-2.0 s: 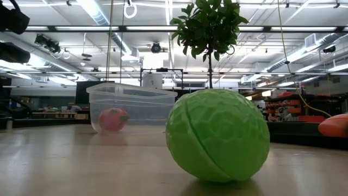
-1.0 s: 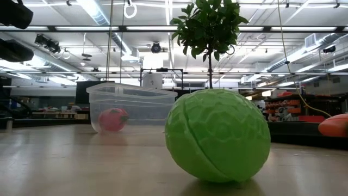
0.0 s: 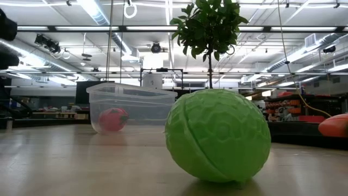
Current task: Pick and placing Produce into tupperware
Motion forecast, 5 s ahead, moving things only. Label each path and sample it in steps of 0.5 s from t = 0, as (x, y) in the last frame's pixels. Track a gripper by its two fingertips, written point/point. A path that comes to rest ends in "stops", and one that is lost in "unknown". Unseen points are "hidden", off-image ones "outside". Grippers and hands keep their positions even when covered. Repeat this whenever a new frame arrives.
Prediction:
red toy apple: hidden hidden hidden hidden hidden hidden hidden (109, 68) (130, 84) (132, 103) (148, 114)
robot's left gripper: outside outside outside outside outside outside (66, 76)/(43, 65) (123, 68)/(120, 57) (137, 90)/(136, 84) (138, 108)/(135, 109) (140, 108)/(137, 108)

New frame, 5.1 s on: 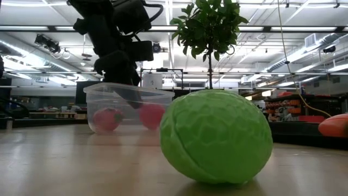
red toy tomato: (108, 120) (116, 120) stops
robot's left gripper: (141, 107)/(137, 107) (170, 69)/(171, 63) (168, 62)/(178, 58) (162, 78)/(181, 70) (168, 93)/(186, 87) (167, 99)/(186, 92) (171, 105)/(190, 97) (174, 109)/(193, 100) (175, 115)/(194, 106) (172, 119)/(191, 112) (173, 123)/(193, 115)

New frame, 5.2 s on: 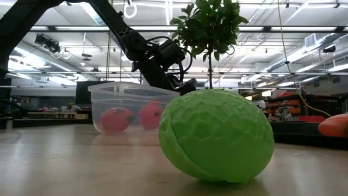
green toy cucumber: hidden hidden hidden hidden hidden hidden hidden hidden hidden (165, 70) (156, 57)
robot's left gripper: (174, 122)/(194, 114) (175, 122)/(194, 114) (175, 122)/(194, 115) (175, 127)/(192, 121) (176, 127)/(191, 121) (177, 126)/(190, 122) (181, 124)/(192, 120) (171, 118)/(182, 114) (167, 99)/(176, 95) (157, 76)/(165, 70) (147, 65)/(152, 56)

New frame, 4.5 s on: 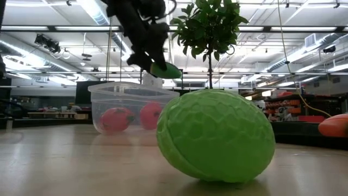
green toy cucumber: (165, 70) (156, 57) (141, 62) (139, 74) (140, 89) (141, 103) (141, 115) stops
robot's left gripper: (157, 76)/(165, 70) (147, 65)/(152, 56) (132, 67)/(135, 59) (127, 81)/(129, 76) (124, 95)/(127, 91) (131, 92)/(135, 86) (164, 38)/(171, 19) (188, 10)/outside (153, 17)/outside (136, 16)/outside (127, 12)/outside

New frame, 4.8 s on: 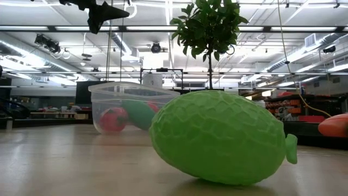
light green toy melon: (220, 138) (220, 138) (220, 138) (228, 138) (262, 141) (275, 144) (297, 144) (308, 139) (293, 129) (242, 105) (201, 87)
robot's left gripper: (130, 15)/outside (124, 13)/outside (123, 14)/outside (123, 13)/outside stops
robot's right gripper: outside outside outside/(207, 18) (208, 25)/(178, 83) (218, 99)/(181, 127) (258, 122)/(210, 139) (308, 138)/(235, 151) outside/(254, 164) (336, 172)/(257, 165) (257, 134)/(218, 138) (177, 93)/(169, 94)

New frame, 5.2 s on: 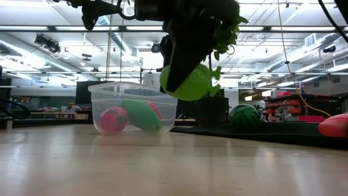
light green toy melon: (188, 82) (174, 46) (156, 56) (152, 74) (154, 83) (156, 92) (158, 99) stops
robot's left gripper: (122, 10)/outside (122, 10)/outside (122, 10)/outside (123, 10)/outside (123, 9)/outside (123, 9)/outside (123, 8)/outside (124, 6)/outside (124, 3)/outside stops
robot's right gripper: (170, 91)/(165, 92) (152, 43)/(157, 47) (135, 59)/(144, 63) (132, 79)/(142, 80) (131, 81)/(142, 83) (169, 44)/(176, 50) (244, 47)/(256, 54) (302, 65)/(328, 73) (316, 95)/outside (323, 112)/outside (322, 121)/outside

